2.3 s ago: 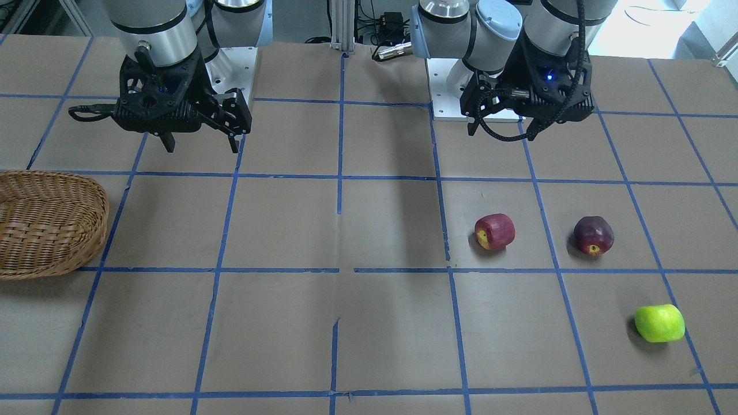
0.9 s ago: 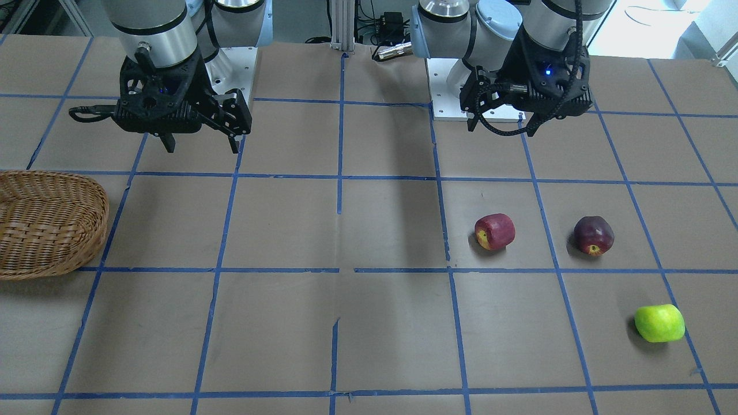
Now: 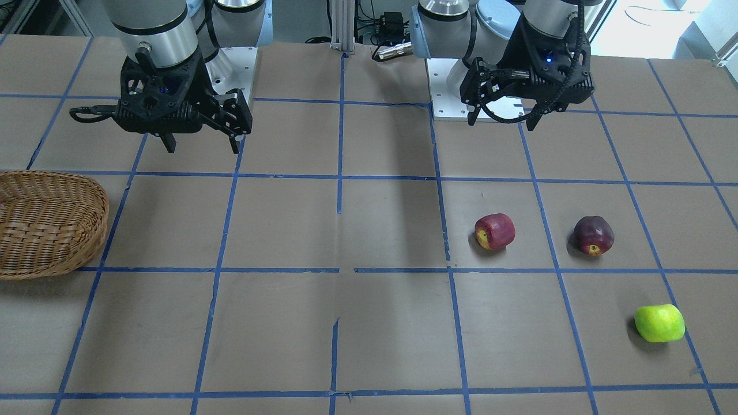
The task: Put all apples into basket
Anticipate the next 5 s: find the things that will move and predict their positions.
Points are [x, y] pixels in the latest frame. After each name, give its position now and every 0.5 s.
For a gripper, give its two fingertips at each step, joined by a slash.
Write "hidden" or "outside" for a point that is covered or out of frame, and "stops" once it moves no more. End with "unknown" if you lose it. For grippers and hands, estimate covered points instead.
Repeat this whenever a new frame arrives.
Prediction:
red apple: [495, 232] [495, 232] [495, 232] [495, 232] [495, 232] [495, 232] [495, 232] [496, 233] [481, 235] [417, 240] [364, 245]
robot's left gripper: [525, 130]/[472, 125] [532, 176]/[480, 174] [539, 200]/[490, 200] [546, 203]/[499, 204] [562, 208]/[521, 212] [551, 210]/[516, 221] [519, 223]/[484, 231] [515, 226]/[480, 232] [510, 227]/[482, 233] [456, 241]/[429, 246] [372, 233]/[344, 237]

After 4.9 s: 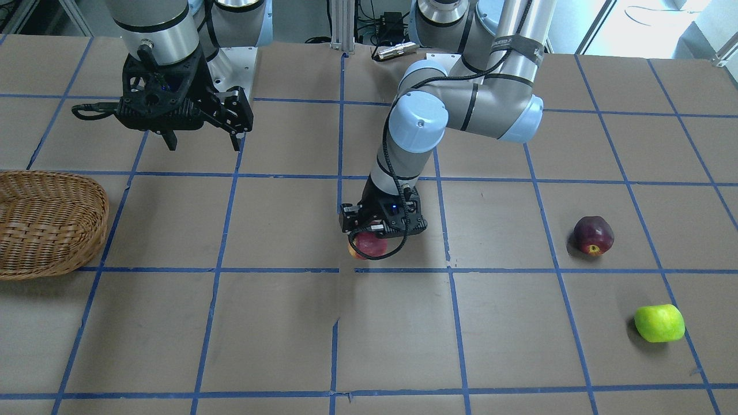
red apple: [369, 243] [350, 249] [336, 254] [336, 254] [336, 254] [336, 254] [336, 254] hidden hidden [336, 251] [324, 251]
dark purple apple: [593, 235] [593, 235] [593, 235] [593, 235] [593, 235] [593, 235] [593, 235] [592, 235] [592, 234] [596, 227] [565, 227]
robot's left gripper: [383, 235]/[355, 239] [354, 239]/[324, 242] [388, 250]/[346, 251] [525, 254]/[482, 251] [617, 231]/[577, 222] [627, 219]/[592, 206] [616, 227]/[582, 215] [606, 238]/[574, 228] [614, 245]/[585, 238] [619, 238]/[591, 231] [572, 238]/[545, 234]
robot's right gripper: [237, 148]/[179, 147] [237, 148]/[179, 147] [237, 148]/[179, 147] [236, 147]/[178, 147] [237, 148]/[179, 148] [287, 177]/[232, 181] [340, 231]/[292, 238] [348, 249]/[306, 256] [348, 255]/[308, 263] [357, 250]/[317, 258] [363, 248]/[324, 257]

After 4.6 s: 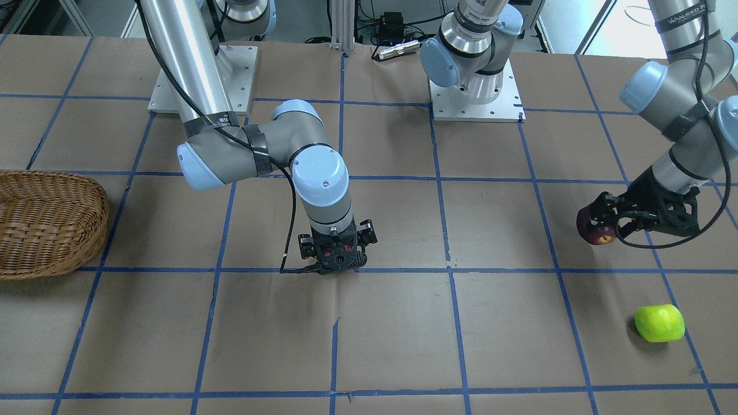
red apple: [336, 251] [322, 251] [308, 251] [181, 237] [52, 223] [8, 215] [2, 209] stops
dark purple apple: [596, 226] [558, 227] [520, 228] [456, 232] [392, 236] [366, 241] [357, 246] stops
robot's left gripper: [615, 237]/[587, 231] [562, 239]/[536, 235] [538, 239]/[512, 238] [466, 244]/[441, 247] [391, 241]/[363, 247] [372, 254]/[341, 263] [423, 270]/[382, 277] [605, 270]/[561, 265] [704, 276]/[659, 267] [704, 308]/[663, 303] [688, 328]/[646, 322]
robot's right gripper: [360, 249]/[320, 258] [362, 249]/[324, 257] [326, 256]/[295, 261] [180, 249]/[144, 249] [28, 216]/outside outside outside [21, 198]/outside [157, 216]/[107, 227] [307, 229]/[262, 231] [362, 236]/[321, 236]

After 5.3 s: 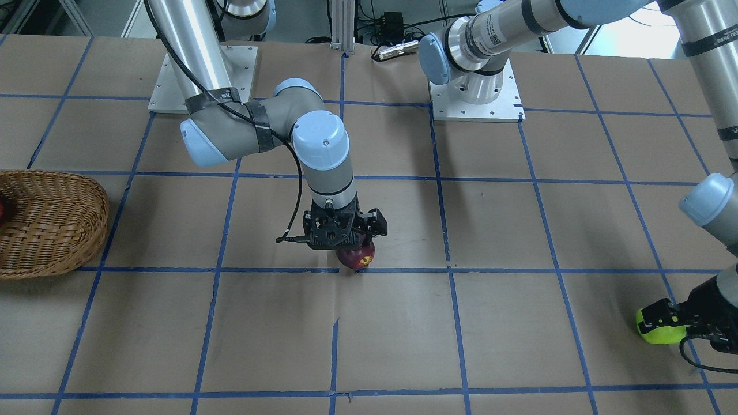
dark purple apple: [355, 250] [361, 250] [367, 249] [373, 249] [377, 248] [381, 248] [378, 249] [368, 251] [359, 254] [174, 248] [24, 232]
green apple: [662, 325] [666, 323] [669, 322] [670, 318] [650, 295] [630, 273] [619, 262] [615, 261] [611, 259] [474, 271] [367, 277]
robot's left gripper: [685, 336]/[643, 329] [689, 335]/[647, 329] [695, 326]/[655, 321] [691, 321]/[655, 317] [686, 291]/[652, 287] [646, 270]/[611, 269] [633, 261]/[599, 261] [630, 260]/[597, 261] [598, 266]/[565, 269] [482, 272]/[446, 282] [380, 270]/[344, 281]
robot's right gripper: [367, 243]/[327, 243] [372, 253]/[333, 254] [384, 250]/[345, 252] [395, 244]/[356, 248] [399, 244]/[360, 249] [402, 243]/[365, 250] [399, 245]/[363, 252] [383, 247]/[348, 253] [344, 251]/[307, 256] [179, 247]/[135, 249] [52, 230]/[4, 228]

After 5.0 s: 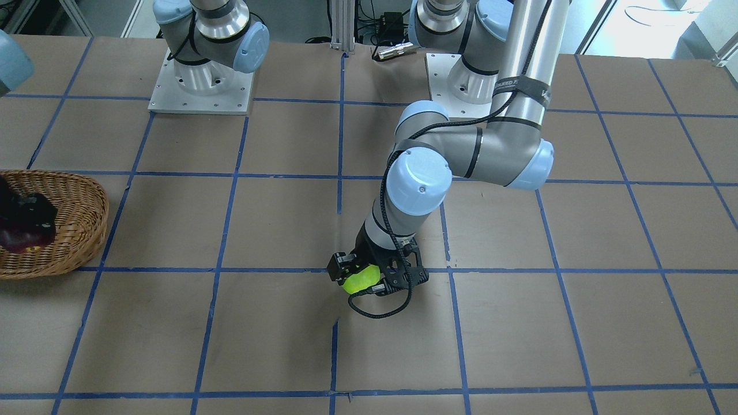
dark purple apple: [17, 232] [19, 222] [21, 212] [24, 205] stops
green apple: [362, 278] [369, 281] [375, 285] [374, 286] [364, 285] [363, 288] [362, 290] [361, 291] [360, 293] [356, 291] [352, 289]
robot's left gripper: [378, 270]/[343, 281] [369, 266]/[335, 276] [388, 273]/[351, 282] [408, 263]/[368, 272] [481, 233]/[434, 239] [608, 181]/[549, 181] [600, 173]/[537, 170] [566, 177]/[505, 173] [562, 173]/[500, 168] [557, 170]/[496, 165] [545, 162]/[487, 156]
robot's right gripper: [49, 229]/[2, 228] [19, 214]/outside [24, 204]/outside [38, 186]/outside [145, 204]/[96, 204] [265, 221]/[218, 222] [366, 254]/[320, 257] [383, 267]/[339, 272] [379, 274]/[337, 282] [380, 280]/[342, 291] [370, 278]/[332, 290]

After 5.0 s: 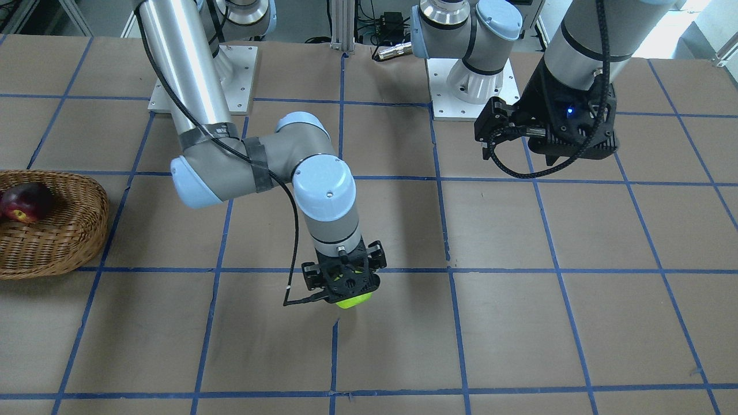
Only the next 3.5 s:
green apple: [352, 289] [225, 261] [98, 232] [77, 214] [62, 202] stops
robot's right gripper: [368, 277]/[329, 289] [260, 250]/[215, 254] [126, 227]/[79, 229] [64, 212]/[14, 212] [53, 180]/[1, 179] [20, 111]/outside [69, 110]/[10, 108] [180, 129]/[122, 121]

